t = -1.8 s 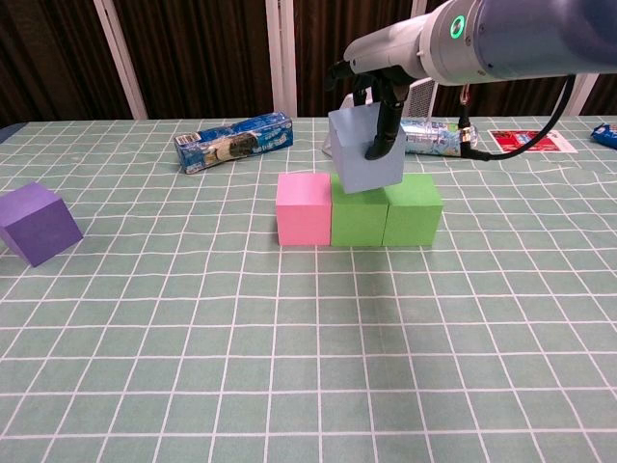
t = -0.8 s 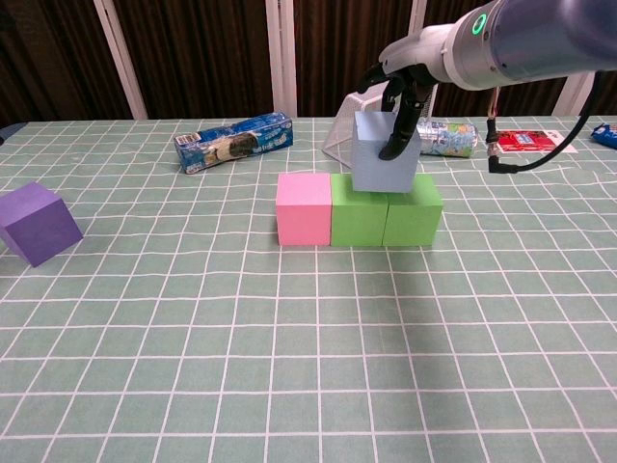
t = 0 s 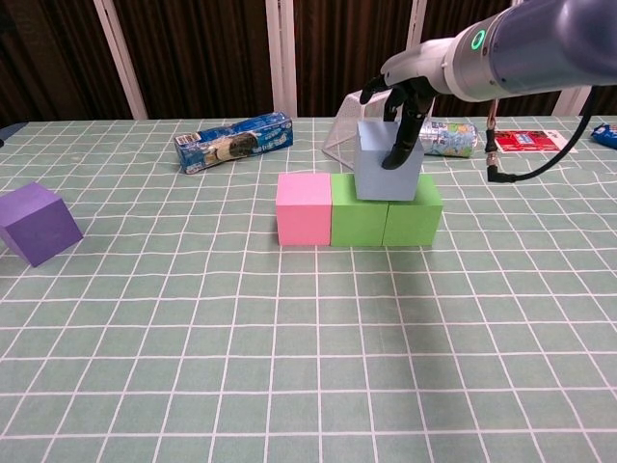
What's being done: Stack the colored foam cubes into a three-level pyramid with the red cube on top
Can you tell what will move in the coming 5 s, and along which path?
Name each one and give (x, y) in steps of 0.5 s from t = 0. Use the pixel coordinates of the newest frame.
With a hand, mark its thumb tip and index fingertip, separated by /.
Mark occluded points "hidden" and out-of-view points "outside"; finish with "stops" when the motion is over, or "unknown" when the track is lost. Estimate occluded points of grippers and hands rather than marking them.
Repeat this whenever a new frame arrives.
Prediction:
right robot hand: (387, 166)/(388, 125) (389, 165)/(390, 125) (391, 164)/(393, 124) (392, 168)/(394, 127) (394, 171)/(396, 130) (397, 172)/(398, 131) (397, 173)/(396, 130) (395, 171)/(392, 128) (397, 173)/(387, 121) (408, 178)/(383, 114) (435, 173)/(403, 98)

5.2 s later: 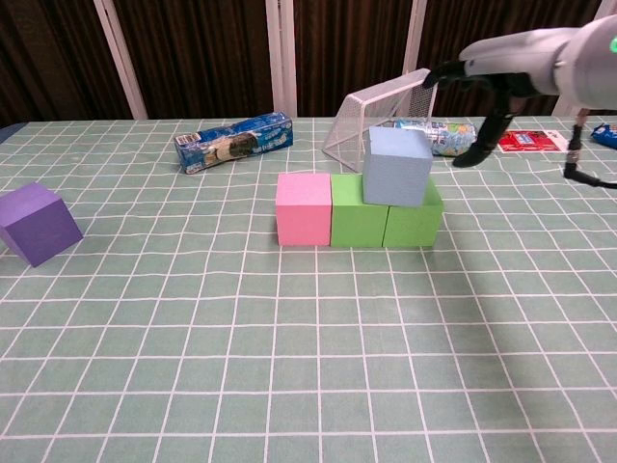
purple foam cube: (36, 224) (36, 224) (36, 224) (36, 224) (39, 223) (54, 219) (59, 218) (71, 202) (131, 155) (229, 132) (289, 141)
left robot hand: outside outside outside outside outside (40, 232)/(82, 159) (45, 233)/(69, 175) (61, 217)/(71, 170) (123, 168)/(127, 120) (225, 142)/(224, 97) (287, 149)/(286, 106)

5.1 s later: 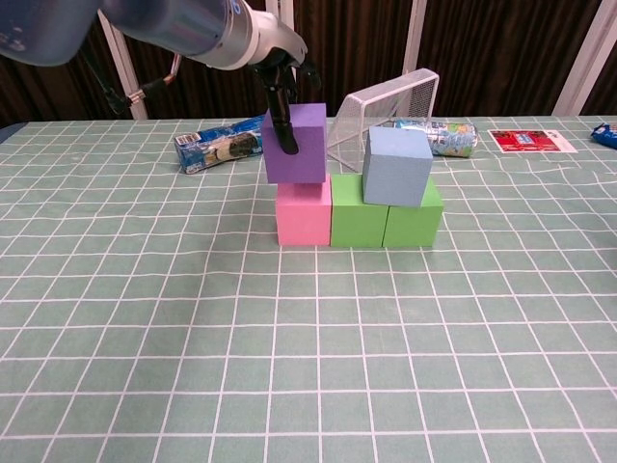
purple foam cube: (295, 144) (308, 151) (316, 153) (322, 157) (325, 158) (327, 158) (328, 159) (326, 158) (323, 155) (323, 155) (327, 158)
left robot hand: (293, 151)/(292, 108) (306, 160)/(307, 116) (314, 162)/(316, 118) (319, 166)/(323, 122) (322, 168)/(326, 123) (324, 168)/(328, 122) (325, 169)/(329, 123) (323, 168)/(327, 122) (320, 166)/(324, 120) (320, 166)/(324, 119) (324, 169)/(328, 122)

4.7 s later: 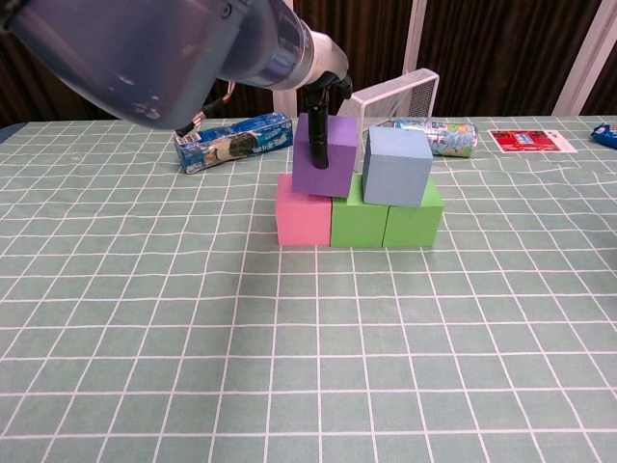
left robot hand: (322, 167)/(326, 121) (326, 171)/(329, 123) (327, 170)/(330, 122) (328, 169)/(331, 122) (330, 171)/(333, 124) (334, 172)/(335, 125) (332, 174)/(334, 127) (329, 174)/(331, 127) (325, 176)/(330, 128) (322, 175)/(333, 117) (315, 168)/(342, 97)

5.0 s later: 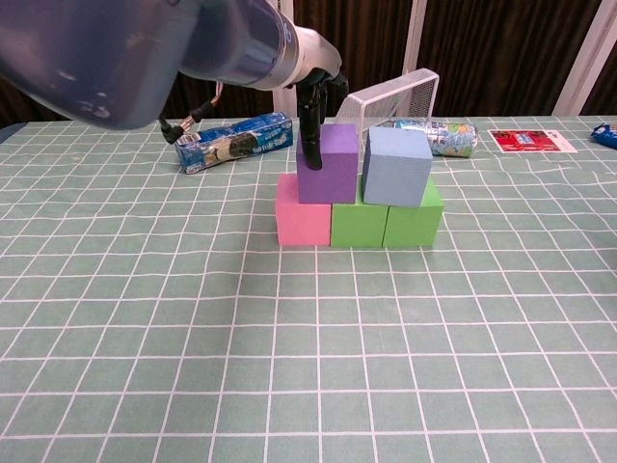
left robot hand: (315, 168)/(342, 97) (279, 149)/(311, 77) (254, 138)/(289, 64) (272, 158)/(306, 85) (285, 163)/(322, 91) (290, 166)/(329, 95) (295, 167)/(333, 96) (299, 168)/(336, 98) (295, 167)/(333, 96) (288, 159)/(325, 91) (289, 154)/(324, 91)

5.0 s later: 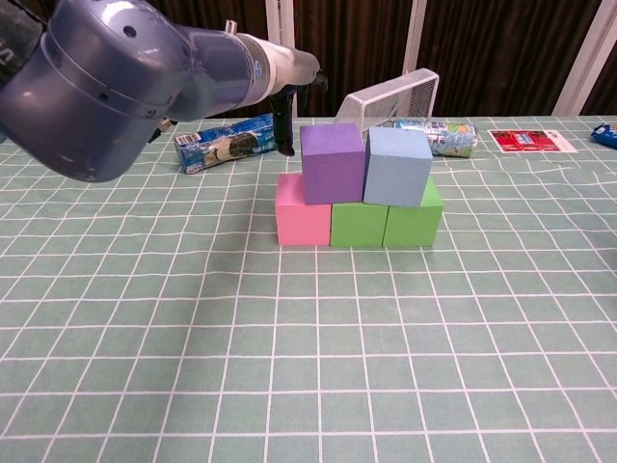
left robot hand: (289, 154)/(324, 91) (289, 154)/(324, 91) (293, 154)/(328, 89) (296, 154)/(332, 89) (299, 155)/(337, 90) (302, 156)/(339, 90) (291, 152)/(327, 85) (258, 139)/(289, 58) (173, 132)/(195, 25) (54, 139)/(61, 21) outside

